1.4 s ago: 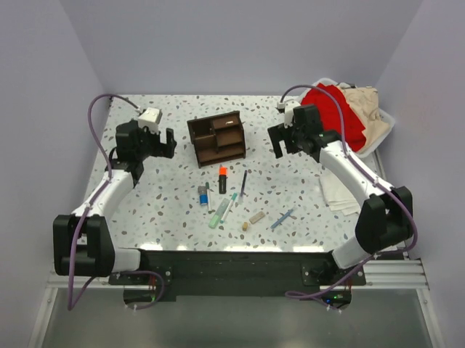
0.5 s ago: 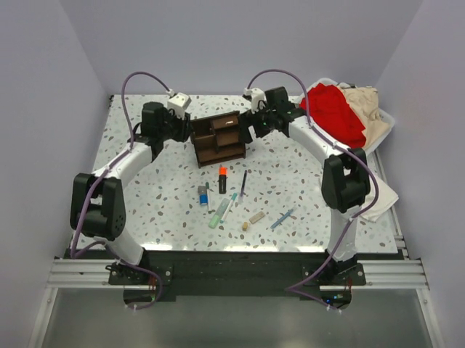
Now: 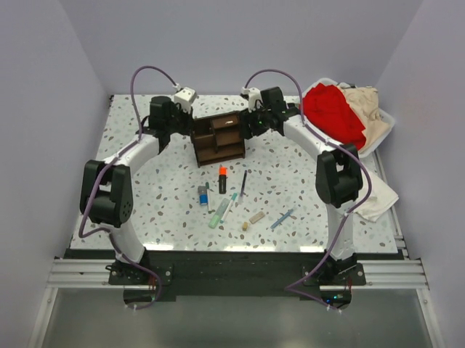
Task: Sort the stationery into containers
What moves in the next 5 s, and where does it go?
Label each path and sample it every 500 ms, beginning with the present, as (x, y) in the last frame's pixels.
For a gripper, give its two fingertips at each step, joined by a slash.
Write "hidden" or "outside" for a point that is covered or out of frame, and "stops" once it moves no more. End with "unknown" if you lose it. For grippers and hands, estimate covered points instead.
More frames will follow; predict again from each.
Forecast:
brown wooden desk organizer: (217, 138) (221, 133) (225, 128) (229, 123) stops
robot's left gripper: (194, 123)/(194, 123) (204, 115)/(204, 115) (216, 108)/(216, 108) (185, 79)/(206, 90) (180, 160)/(200, 170) (198, 158)/(213, 167) (215, 164)/(227, 172) (218, 169)/(227, 175) (229, 164)/(229, 164) (228, 127)/(236, 139) (226, 162)/(218, 178)
robot's right gripper: (240, 135)/(249, 131) (245, 130)/(245, 129) (252, 124)/(253, 124) (245, 134)/(263, 124) (252, 158)/(271, 149) (265, 160)/(285, 150) (271, 158)/(292, 150) (271, 159)/(293, 151) (272, 159)/(294, 151) (270, 153)/(291, 145) (271, 158)/(290, 147)

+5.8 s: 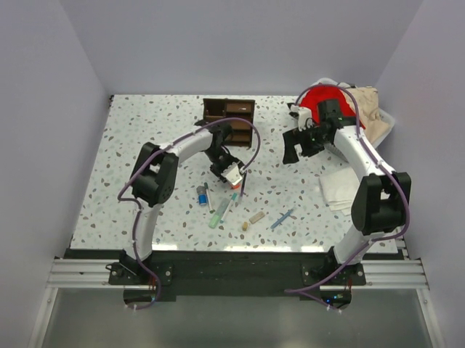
black highlighter with orange cap: (230, 178) (231, 179) (226, 142) (218, 87) (219, 84) (218, 91) hidden (219, 113) stops
robot's left gripper: (236, 173)/(228, 181) (235, 179)/(230, 183) (238, 161)/(234, 166) (219, 85)/(223, 91) (221, 81)/(225, 84) (218, 89)/(223, 92) (215, 93)/(225, 100) (206, 81)/(219, 96) (209, 174)/(214, 187) (132, 142)/(151, 144) (112, 147)/(133, 146)
robot's right gripper: (284, 162)/(301, 154) (289, 166)/(305, 159) (289, 159)/(306, 152) (290, 148)/(307, 141) (292, 149)/(310, 141) (292, 149)/(311, 141) (291, 151)/(310, 143) (288, 152)/(306, 144) (270, 170)/(281, 155) (234, 203)/(225, 184) (222, 228)/(211, 217)

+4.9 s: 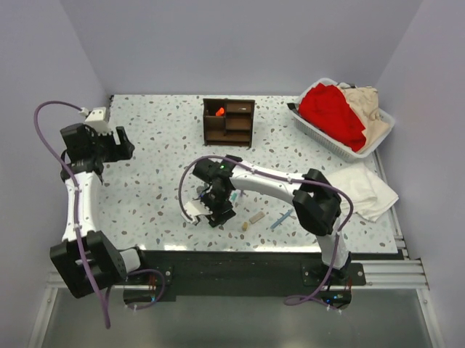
pale green highlighter: hidden hidden hidden hidden (219, 92) (208, 98) (208, 93) hidden (214, 113) stops
dark purple pen with clear cap: (243, 186) hidden hidden (254, 186) stops
white marker with light teal cap: (229, 207) (229, 207) (229, 207) (241, 217) stops
robot's left gripper: (113, 148)/(134, 146) (114, 150)/(135, 150) (116, 151)/(136, 150) (119, 151)/(139, 151) (126, 144)/(144, 144) (131, 149)/(148, 150) (133, 152)/(149, 152) (136, 149)/(152, 151) (163, 152)/(176, 164) (219, 149)/(216, 169) (265, 166)/(255, 176)
robot's right gripper: (222, 224)/(211, 212) (220, 227)/(210, 217) (217, 225)/(211, 219) (210, 204)/(208, 202) (216, 82)/(220, 78) (201, 91)/(205, 89) (203, 83)/(207, 82) (203, 101)/(218, 95) (224, 113)/(239, 89) (265, 163)/(279, 149) (300, 155)/(320, 151)

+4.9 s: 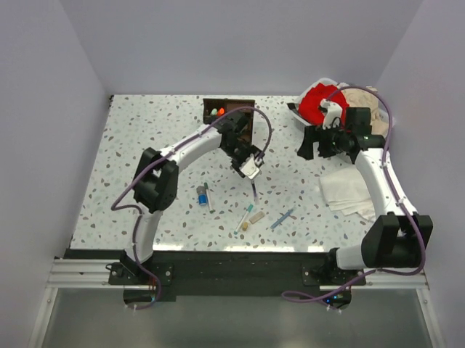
dark purple pen with clear cap: (254, 186) (254, 186) (254, 186) hidden hidden (217, 83) (221, 86) (223, 91) (222, 100) (223, 104) (223, 104)
robot's left gripper: (264, 164)/(254, 174) (258, 183)/(249, 189) (260, 192)/(253, 196) (256, 198)/(252, 199) (257, 191)/(255, 193) (242, 108)/(242, 111) (226, 78)/(228, 80) (226, 80)/(227, 82) (219, 82)/(225, 88) (209, 78)/(221, 96) (230, 174)/(233, 183)
robot's right gripper: (299, 153)/(318, 148) (304, 161)/(322, 157) (303, 163)/(320, 159) (305, 167)/(320, 163) (307, 164)/(321, 160) (309, 150)/(324, 148) (311, 143)/(326, 142) (312, 144)/(328, 143) (312, 144)/(328, 144) (310, 145)/(326, 143) (308, 155)/(323, 150)

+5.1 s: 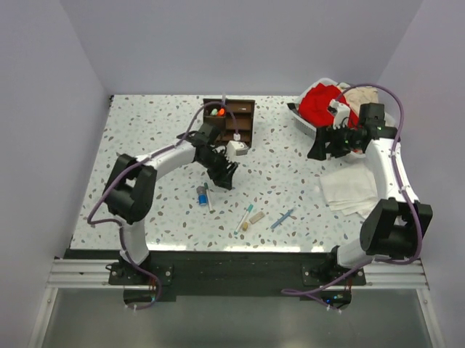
white marker with light teal cap: (243, 219) (243, 219) (244, 220) (244, 219) (244, 219) (241, 219) (238, 220) (234, 215) (233, 209) (240, 152) (226, 97)
robot's left gripper: (228, 181)/(232, 188) (244, 199)/(248, 205) (253, 210)/(256, 215) (254, 212)/(256, 214) (252, 209)/(256, 216) (244, 204)/(248, 211) (242, 205)/(247, 213) (243, 207)/(245, 211) (245, 207)/(245, 207) (254, 140)/(254, 140) (235, 87)/(236, 88)
robot's right gripper: (308, 156)/(323, 151) (306, 163)/(321, 157) (306, 166)/(321, 160) (307, 168)/(323, 160) (307, 167)/(323, 160) (307, 167)/(322, 159) (306, 166)/(322, 159) (307, 168)/(322, 160) (308, 167)/(324, 159) (311, 144)/(328, 140) (311, 137)/(328, 134)

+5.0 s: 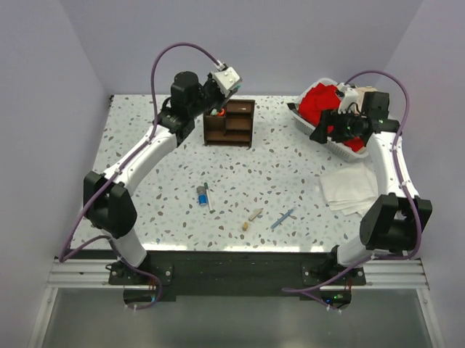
white marker with light teal cap: (227, 98) (214, 84) (218, 99) (220, 103) stops
light blue pen: (282, 219) (282, 219) (282, 219) (282, 219) (282, 219) (282, 219) (282, 219) (293, 234) (306, 252) (310, 257) (311, 257)
robot's left gripper: (235, 88)/(236, 88) (220, 74)/(220, 75) (222, 91)/(223, 91) (206, 82)/(219, 92) (245, 162)/(247, 179) (272, 188)/(274, 199) (284, 203)/(287, 212) (293, 209)/(296, 217) (305, 223)/(308, 234) (310, 254)/(311, 259) (309, 261)/(309, 263)
robot's right gripper: (311, 137)/(328, 134) (312, 137)/(330, 134) (312, 138)/(330, 135) (312, 139)/(330, 136) (313, 150)/(333, 147) (332, 150)/(357, 152) (341, 150)/(365, 154) (346, 149)/(369, 153) (348, 149)/(371, 154) (354, 143)/(379, 148) (359, 143)/(384, 148)

